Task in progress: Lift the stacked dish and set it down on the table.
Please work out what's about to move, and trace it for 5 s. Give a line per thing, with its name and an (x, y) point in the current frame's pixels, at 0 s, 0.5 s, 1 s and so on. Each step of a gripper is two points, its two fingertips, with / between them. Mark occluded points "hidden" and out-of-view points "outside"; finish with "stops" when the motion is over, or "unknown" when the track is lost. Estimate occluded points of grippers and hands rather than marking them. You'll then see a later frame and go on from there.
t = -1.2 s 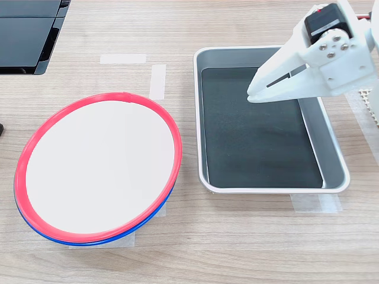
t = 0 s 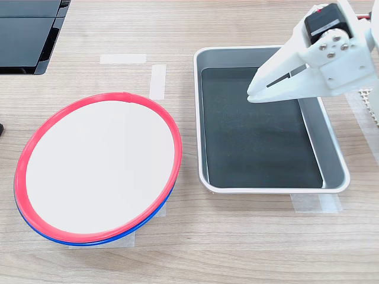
red-rimmed white dish: (98, 168) (98, 168) (97, 168) (94, 167) (88, 163) (85, 162) (83, 45) (105, 47) (108, 55) (114, 58) (117, 60)
white robot gripper: (248, 93)/(248, 99) (220, 89)/(233, 95) (190, 98)/(207, 104) (157, 128)/(168, 132) (150, 131)/(157, 134) (150, 124)/(159, 128) (154, 30)/(159, 46) (157, 34)/(161, 50) (159, 49)/(162, 63) (173, 49)/(181, 60) (191, 40)/(205, 46)

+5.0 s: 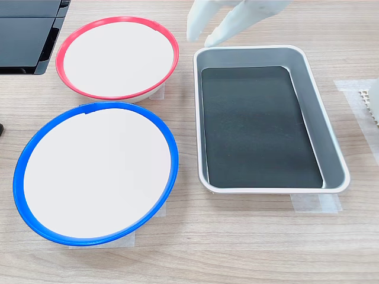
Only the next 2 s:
white robot gripper: (191, 40)/(205, 46) (222, 66)/(228, 72) (244, 84)/(244, 91) (248, 88)/(248, 95) (248, 88)/(248, 95)

